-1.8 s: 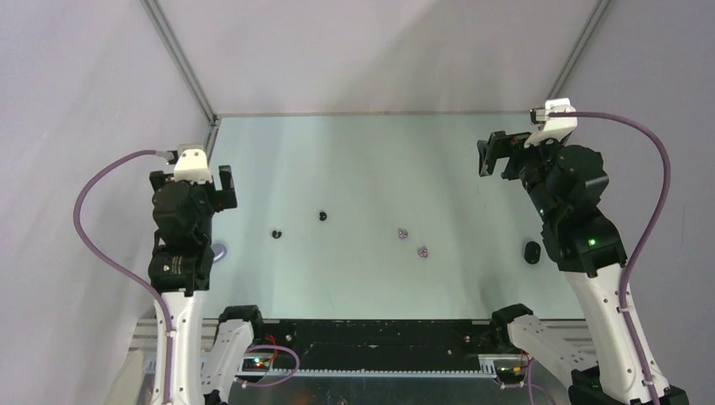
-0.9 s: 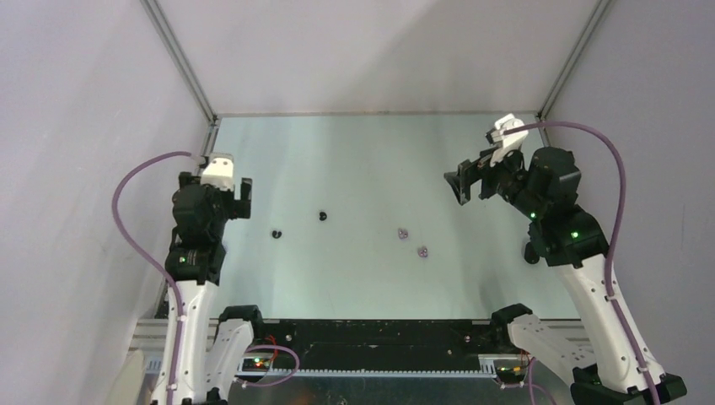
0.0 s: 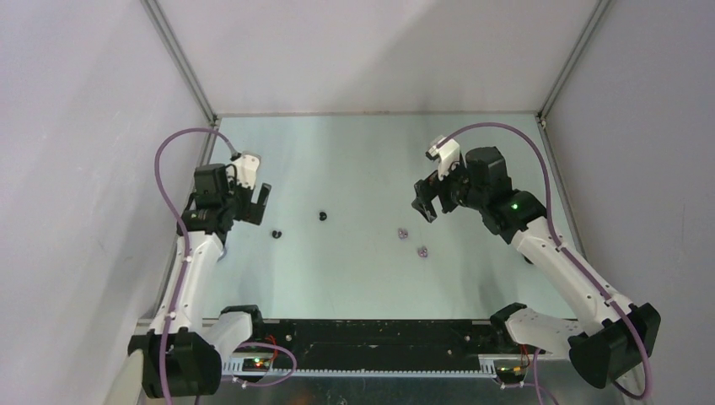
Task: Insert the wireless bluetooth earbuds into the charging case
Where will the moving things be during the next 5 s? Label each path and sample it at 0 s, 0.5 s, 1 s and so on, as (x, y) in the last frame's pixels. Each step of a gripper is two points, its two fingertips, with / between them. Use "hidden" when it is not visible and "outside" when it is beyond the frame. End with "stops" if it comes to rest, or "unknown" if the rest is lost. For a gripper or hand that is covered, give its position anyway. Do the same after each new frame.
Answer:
purple charging case: (216, 253) (216, 253) (216, 253) (216, 253) (216, 253) (216, 253) (220, 252) (225, 252) (221, 251) (218, 250) (238, 220)
robot's left gripper: (227, 197)/(260, 207) (228, 208)/(259, 218) (198, 227)/(231, 231) (199, 248)/(231, 252) (210, 252)/(239, 255) (220, 254)/(248, 257) (198, 231)/(229, 240) (204, 241)/(232, 250) (208, 243)/(234, 251) (217, 244)/(230, 248) (237, 216)/(250, 223)

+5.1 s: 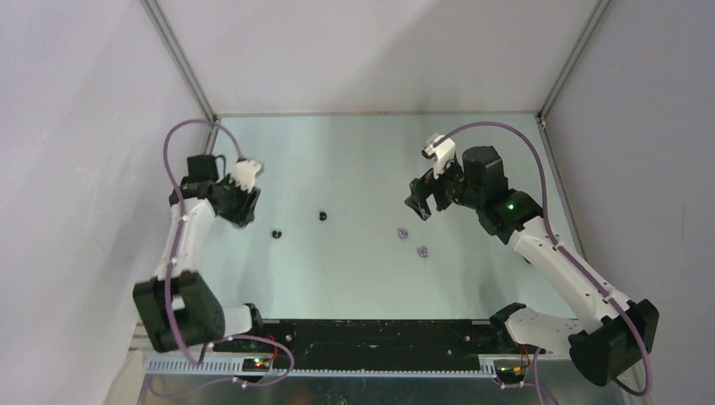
purple charging case: (240, 217) (319, 171) (338, 171) (357, 173) (367, 173) (368, 172) (370, 172) (371, 171) (396, 157) (400, 175) (411, 177)
robot's left gripper: (240, 210)/(253, 217) (319, 161)/(330, 173) (337, 162)/(350, 163) (357, 163)/(369, 159) (371, 171)/(382, 166) (373, 172)/(384, 166) (372, 172)/(383, 166) (358, 165)/(381, 156) (360, 148)/(370, 169) (382, 197)/(379, 225) (385, 197)/(384, 225)
robot's right gripper: (405, 201)/(428, 179) (376, 187)/(392, 170) (363, 185)/(382, 168) (360, 183)/(381, 168) (363, 180)/(381, 169) (369, 178)/(379, 172) (371, 179)/(378, 175) (371, 179)/(377, 175) (394, 165)/(400, 160) (405, 183)/(407, 175) (411, 195)/(413, 187)

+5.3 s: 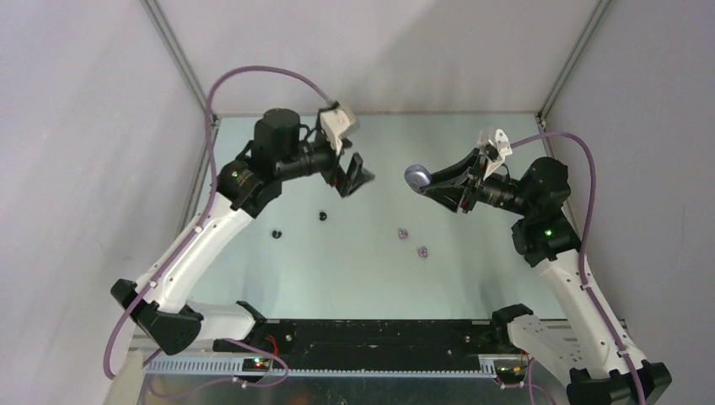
purple charging case: (418, 178) (416, 179) (407, 191) (398, 198) (394, 200) (392, 202) (392, 203) (397, 213) (402, 221) stops
robot's left gripper: (355, 146)/(375, 176) (381, 186)/(390, 215) (393, 203)/(392, 234) (395, 208)/(393, 238) (397, 211)/(395, 233) (396, 213)/(395, 225) (396, 214)/(396, 222) (402, 226)/(401, 235) (403, 230)/(402, 239) stops
robot's right gripper: (420, 186)/(423, 178) (421, 185)/(424, 177) (409, 201)/(410, 194) (402, 206)/(403, 198) (398, 207)/(399, 200) (396, 209)/(397, 201) (395, 211)/(396, 202) (397, 219)/(401, 192) (404, 218)/(408, 189) (409, 216)/(414, 184) (407, 224)/(411, 189)

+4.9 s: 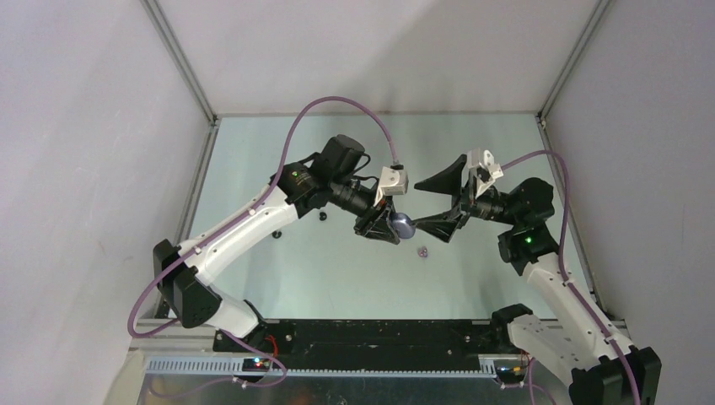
purple charging case: (402, 225) (400, 224) (401, 223) (402, 223) (403, 223) (404, 222) (403, 223) (379, 206) (365, 209) stops
robot's left gripper: (402, 233)/(400, 241) (401, 232)/(400, 241) (400, 231)/(400, 239) (399, 229)/(399, 238) (401, 232)/(399, 241) (401, 232)/(400, 241) (399, 232)/(398, 241) (376, 214)/(376, 223) (361, 219)/(361, 228) stops
robot's right gripper: (409, 220)/(414, 186) (401, 228)/(405, 193) (405, 227)/(410, 191) (408, 223)/(415, 187) (410, 220)/(419, 185) (412, 225)/(417, 189) (421, 212)/(429, 180) (416, 199)/(431, 178) (412, 220)/(427, 203) (429, 245)/(439, 229) (437, 263)/(441, 247)

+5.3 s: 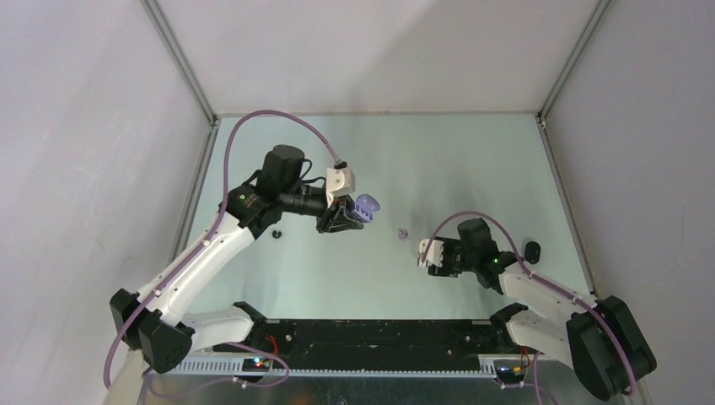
purple charging case: (364, 208) (364, 207) (363, 207) (363, 207) (363, 207) (363, 207) (363, 207) (364, 208) (367, 213) (371, 218) (375, 223)
purple earbud: hidden (425, 253) (425, 253) (424, 253) (422, 253) (422, 251) (420, 249) (418, 223) (412, 206) (396, 212) (386, 218)
robot's left gripper: (363, 215)/(364, 225) (363, 214)/(363, 224) (362, 214)/(363, 223) (362, 214)/(363, 223) (362, 214)/(363, 224) (362, 214)/(363, 224) (362, 214)/(363, 224) (362, 216)/(363, 226) (365, 219)/(365, 228) (370, 228)/(370, 237) (374, 231)/(373, 240)
robot's right gripper: (433, 264)/(435, 248) (427, 263)/(426, 253) (423, 263)/(421, 254) (423, 262)/(422, 256) (422, 261)/(421, 255) (420, 256)/(419, 252) (419, 253)/(419, 251) (417, 230)/(417, 229) (418, 208)/(418, 208) (405, 207)/(405, 207) (389, 216)/(389, 216)

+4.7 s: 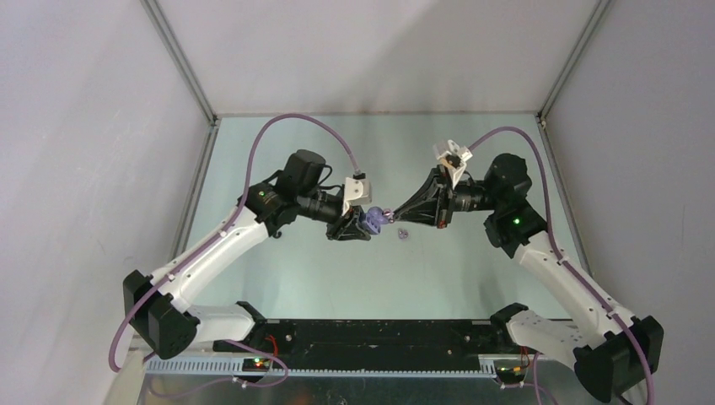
purple earbud: (389, 215) (384, 219) (380, 222) (376, 222) (375, 223) (373, 223) (373, 222) (373, 221) (372, 221) (369, 217) (367, 216)
robot's right gripper: (393, 214)/(393, 214) (386, 218)/(386, 218) (382, 221)/(382, 221) (380, 221)/(380, 221) (377, 223)/(377, 223) (377, 230)/(376, 220) (383, 232)/(381, 221) (379, 236)/(377, 228) (378, 232)/(377, 224) (406, 223)/(405, 211) (394, 218)/(397, 212)

